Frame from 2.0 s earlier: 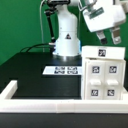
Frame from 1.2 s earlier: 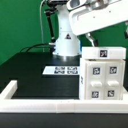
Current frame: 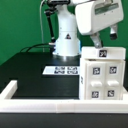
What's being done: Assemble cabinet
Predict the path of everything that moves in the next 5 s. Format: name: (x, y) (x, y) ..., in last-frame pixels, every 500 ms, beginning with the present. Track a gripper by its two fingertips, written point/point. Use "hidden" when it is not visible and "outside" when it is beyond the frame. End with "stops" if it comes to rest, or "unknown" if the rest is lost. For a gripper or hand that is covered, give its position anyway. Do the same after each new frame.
white cabinet top block: (103, 53) (103, 53) (103, 53) (102, 53) (100, 53) (100, 54) (99, 54) (99, 54) (101, 54) (103, 53) (106, 53)
white cabinet body with doors: (102, 81) (102, 81) (102, 81) (102, 80) (99, 80) (99, 80) (98, 80) (99, 80) (100, 80) (103, 80) (106, 80)
gripper: (100, 47)/(113, 40) (102, 49)/(107, 43) (98, 54)/(101, 47) (97, 53)/(100, 48) (92, 53)/(101, 48) (90, 53)/(107, 48) (89, 53)/(108, 49) (91, 52)/(109, 50) (98, 52)/(111, 51) (102, 51)/(110, 52) (111, 50)/(109, 53)

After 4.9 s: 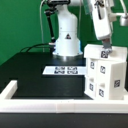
white cabinet top block: (106, 53) (108, 53) stops
white cabinet body with doors: (106, 80) (108, 80) stops
gripper: (109, 50)/(109, 53) (114, 50)/(109, 54) (116, 44)/(109, 48) (115, 42)/(111, 45) (109, 42)/(124, 42) (104, 44)/(127, 41) (103, 46)/outside (103, 47)/(126, 39) (106, 49)/(121, 40) (105, 54)/(116, 45) (103, 55)/(113, 47)

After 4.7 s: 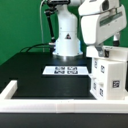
white cabinet top block: (108, 53) (109, 53) (109, 54) (110, 54) (110, 54) (110, 54) (111, 54) (113, 53) (114, 53) (112, 54) (112, 54)
white cabinet body with doors: (108, 80) (107, 80) (106, 80) (105, 80) (108, 80) (110, 80) (111, 81) (112, 80) (112, 80) (111, 81) (111, 81)
gripper: (104, 55)/(115, 47) (104, 54)/(113, 48) (100, 54)/(114, 49) (99, 53)/(118, 50) (102, 52)/(121, 51) (103, 52)/(120, 52) (106, 51)/(119, 52) (112, 50)/(119, 52) (115, 49)/(119, 52) (114, 42)/(120, 44) (110, 43)/(126, 45)

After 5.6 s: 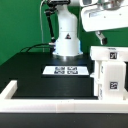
gripper: (106, 44)/outside (105, 47)/outside (107, 47)/outside (110, 48)/(121, 42) (114, 49)/(114, 43) (115, 52)/(110, 46) (111, 55)/(108, 50) (109, 54)/(109, 50) (105, 54)/(115, 50) (103, 53)/(118, 50) (102, 52)/(121, 51)

